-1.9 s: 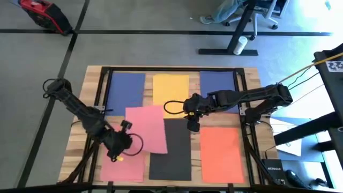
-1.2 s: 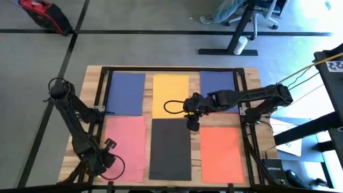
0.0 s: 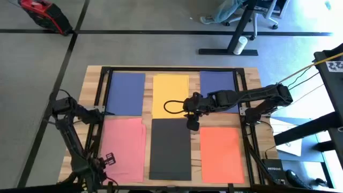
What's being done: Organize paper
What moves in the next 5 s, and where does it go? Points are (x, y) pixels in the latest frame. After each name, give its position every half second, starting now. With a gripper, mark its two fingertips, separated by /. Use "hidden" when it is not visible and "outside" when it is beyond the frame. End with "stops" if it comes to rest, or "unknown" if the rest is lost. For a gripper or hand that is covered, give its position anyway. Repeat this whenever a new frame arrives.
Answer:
pink paper sheet: (122, 146) (125, 143) (129, 142) (129, 143) (129, 143) (129, 143) (129, 143) (129, 143) (124, 146) (120, 151) (120, 151)
left gripper: (103, 169)/(101, 170) (107, 168)/(105, 170) (111, 168)/(108, 171) (112, 167)/(106, 172) (123, 155)/(118, 159) (140, 135)/(137, 139) (146, 130)/(144, 133) (146, 134)/(144, 136) (141, 139)/(140, 141) (142, 139)/(140, 142) (147, 121)/(146, 124)
right gripper: (192, 109)/(192, 112) (192, 109)/(192, 112) (192, 109)/(192, 112) (192, 109)/(192, 112) (193, 109)/(193, 112) (194, 109)/(194, 112) (195, 109)/(195, 112) (196, 109)/(196, 112) (196, 109)/(196, 113) (199, 110)/(199, 114) (201, 110)/(201, 113)

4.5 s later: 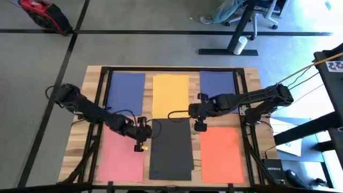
blue paper sheet: (219, 92) (218, 92) (218, 92) (218, 92) (218, 93) (218, 93) (213, 93) (206, 95) (199, 96) (188, 94) (178, 93)
left gripper: (142, 139)/(140, 142) (147, 121)/(146, 124) (153, 103)/(152, 106) (156, 90)/(157, 92) (156, 90)/(157, 92) (156, 89)/(157, 93) (156, 90)/(157, 94) (156, 92)/(157, 96) (156, 94)/(157, 98) (157, 101)/(156, 105) (156, 111)/(154, 116)
right gripper: (199, 110)/(199, 114) (201, 110)/(201, 113) (203, 110)/(204, 113) (205, 110)/(205, 113) (202, 109)/(203, 112) (201, 109)/(202, 112) (198, 107)/(199, 110) (193, 104)/(193, 106) (187, 100)/(188, 103) (177, 92)/(177, 94) (170, 83)/(170, 85)

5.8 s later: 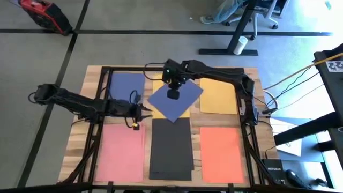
blue paper sheet: (175, 96) (175, 96) (175, 96) (175, 96) (175, 96) (174, 96) (167, 95) (150, 95) (141, 95) (143, 96) (146, 96)
left gripper: (152, 110)/(152, 116) (150, 109)/(150, 114) (148, 107)/(147, 113) (147, 106)/(146, 112) (149, 102)/(148, 108) (148, 102)/(148, 104) (142, 99)/(141, 101) (125, 97)/(125, 99) (116, 101)/(116, 103) (130, 101)/(129, 103) (143, 100)/(143, 102)
right gripper: (174, 80)/(174, 83) (185, 91)/(184, 94) (193, 100)/(193, 103) (195, 102)/(195, 106) (195, 102)/(195, 106) (195, 103)/(195, 106) (195, 103)/(195, 107) (195, 105)/(195, 108) (195, 105)/(195, 108) (191, 98)/(190, 101) (186, 92)/(186, 95)

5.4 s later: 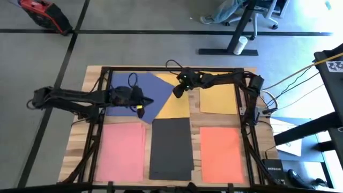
blue paper sheet: (148, 97) (148, 97) (147, 97) (147, 97) (146, 97) (142, 98) (135, 97) (132, 97) stops
left gripper: (154, 100)/(154, 101) (153, 100)/(153, 101) (152, 100)/(152, 101) (152, 100)/(152, 101) (151, 99)/(151, 100) (151, 99)/(151, 101) (150, 102)/(150, 103) (150, 105)/(150, 106) (147, 107)/(147, 109) (144, 106)/(144, 109) (145, 107)/(144, 109)
right gripper: (183, 86)/(182, 89) (180, 86)/(180, 89) (178, 86)/(178, 89) (177, 86)/(176, 88) (175, 85)/(175, 88) (170, 83)/(170, 85) (162, 77)/(162, 80) (157, 74)/(156, 77) (156, 72)/(155, 75) (155, 72)/(155, 75) (158, 69)/(158, 72)

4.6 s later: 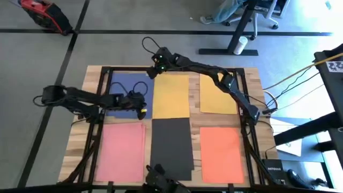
left gripper: (144, 106)/(143, 108) (145, 107)/(144, 109) (144, 107)/(143, 109) (143, 106)/(143, 108) (145, 107)/(144, 109) (143, 107)/(143, 109) (145, 101)/(145, 103) (147, 97)/(147, 98) (147, 97)/(147, 99) (146, 96)/(146, 98) (145, 92)/(145, 93)
right gripper: (155, 72)/(155, 75) (159, 68)/(158, 71) (163, 64)/(163, 67) (167, 61)/(167, 63) (168, 61)/(167, 63) (168, 61)/(167, 63) (172, 61)/(171, 64) (174, 66)/(173, 68) (185, 82)/(185, 85) (200, 94)/(200, 97) (202, 101)/(202, 105)

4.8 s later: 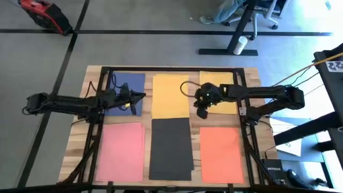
yellow paper sheet: (218, 92) (218, 92) (218, 92) (218, 92) (217, 92) (211, 94) (196, 95) (182, 96) (175, 96) (170, 95) (169, 95)
right gripper: (203, 100)/(203, 103) (201, 104)/(201, 107) (202, 107)/(202, 110) (203, 109)/(203, 112) (202, 109)/(202, 111) (197, 109)/(198, 111) (191, 106)/(191, 108) (183, 103)/(184, 105) (175, 102)/(175, 105) (170, 102)/(170, 104) (170, 102)/(170, 104)

